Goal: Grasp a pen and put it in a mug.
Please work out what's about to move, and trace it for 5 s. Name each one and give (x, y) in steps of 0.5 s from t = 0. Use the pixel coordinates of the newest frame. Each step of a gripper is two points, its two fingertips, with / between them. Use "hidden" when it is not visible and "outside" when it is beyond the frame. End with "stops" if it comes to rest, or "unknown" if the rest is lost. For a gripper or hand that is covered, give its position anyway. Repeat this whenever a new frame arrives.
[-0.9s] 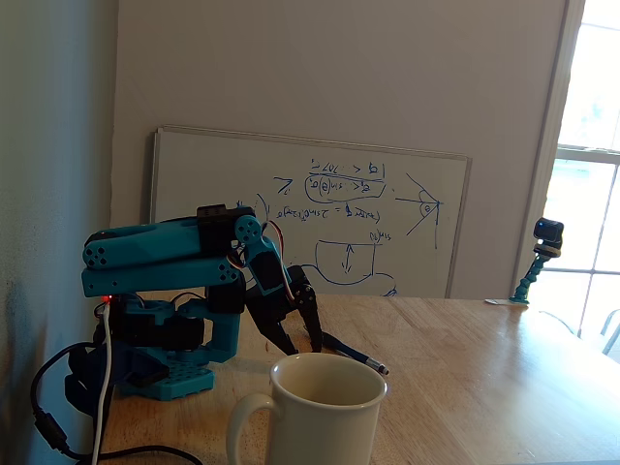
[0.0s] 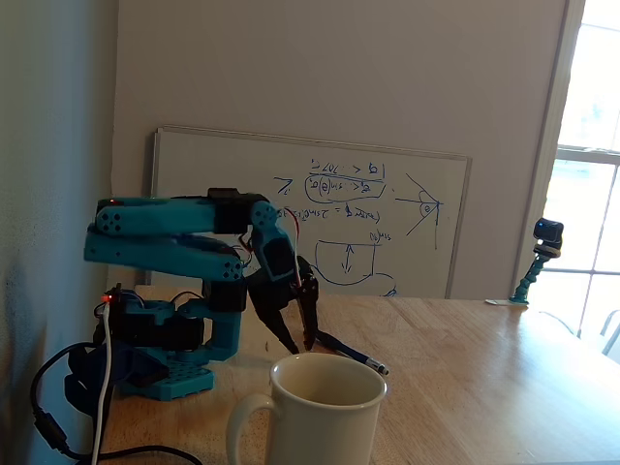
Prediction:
blue and silver pen: (347, 350) (347, 350) (347, 350) (345, 351) (325, 353) (345, 337) (376, 295) (414, 234) (421, 215) (381, 258) (359, 324)
black robot gripper: (296, 353)/(308, 350) (317, 328)/(350, 322) (325, 345)/(370, 338) (319, 354)/(357, 355) (320, 354)/(330, 355) (341, 340)/(351, 338) (374, 295)/(382, 290) (413, 228)/(420, 220) (422, 206)/(428, 196) (383, 250)/(392, 242) (360, 316)/(371, 305)

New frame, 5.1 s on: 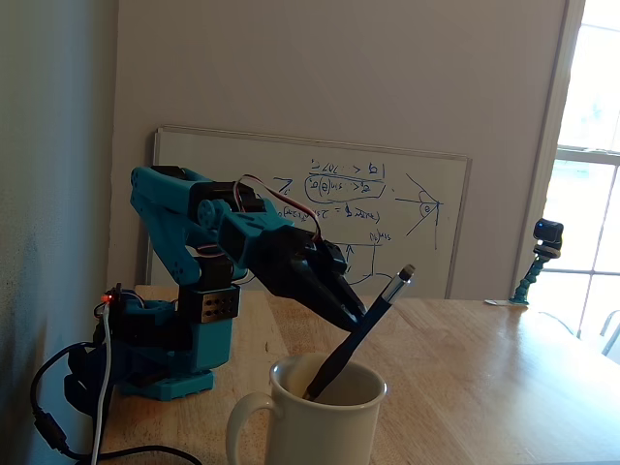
blue and silver pen: (356, 338) (311, 403) (309, 402) stops
black robot gripper: (356, 330)/(367, 319) (356, 290)/(384, 294) (386, 278)/(404, 278) (415, 266)/(424, 261) (419, 260)/(424, 254) (407, 256)/(411, 252) (402, 257)/(405, 254) (383, 281)/(383, 274) (331, 335)/(336, 330) (298, 355)/(309, 351) (298, 355)/(307, 351)

